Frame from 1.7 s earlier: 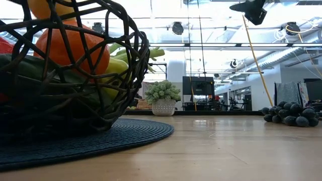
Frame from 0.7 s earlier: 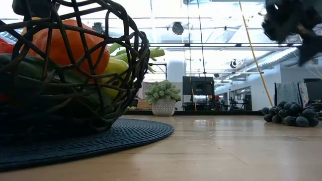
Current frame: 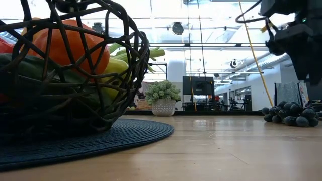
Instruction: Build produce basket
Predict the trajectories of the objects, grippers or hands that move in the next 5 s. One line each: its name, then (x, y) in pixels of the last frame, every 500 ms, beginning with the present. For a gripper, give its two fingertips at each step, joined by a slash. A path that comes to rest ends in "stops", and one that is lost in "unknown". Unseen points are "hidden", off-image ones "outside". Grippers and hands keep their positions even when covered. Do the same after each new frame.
bunch of dark grapes: (290, 114) (290, 114) (290, 114) (290, 114) (289, 113) (285, 111) (265, 92) (220, 48) (211, 13) hidden hidden
robot's right gripper: (303, 79)/(315, 83) (305, 97)/(309, 97) (307, 109)/(312, 109) (314, 120)/(319, 119) (314, 120)/(316, 120) (313, 110)/(313, 110) (261, 62)/(261, 62) outside outside outside outside

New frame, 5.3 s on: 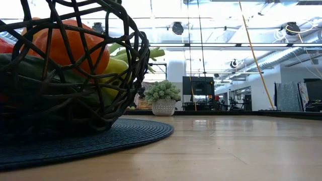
bunch of dark grapes: hidden hidden hidden hidden hidden (205, 5) (177, 12) (165, 14) (166, 17) (140, 14) (71, 15)

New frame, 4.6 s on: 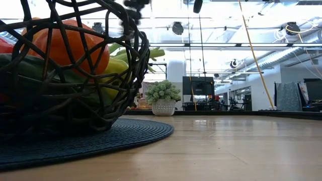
bunch of dark grapes: (133, 13) (56, 16) (10, 18) hidden hidden hidden hidden hidden hidden hidden hidden
robot's left gripper: outside outside outside (73, 3)/outside outside outside outside outside (99, 10)/(99, 10) (90, 24)/(90, 24) (89, 30)/(89, 29)
robot's right gripper: outside outside outside outside outside outside outside outside (223, 15)/(223, 15) (242, 39)/(242, 39) (250, 31)/(250, 31)

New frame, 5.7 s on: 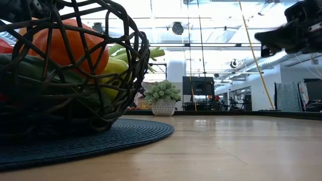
robot's left gripper: (88, 31)/(88, 30) (83, 32)/(83, 32) (77, 34)/(77, 34) (79, 32)/(79, 32) (79, 34)/(79, 34) stops
robot's right gripper: (256, 39)/(256, 39) (254, 50)/(254, 50) (253, 34)/(253, 34) stops

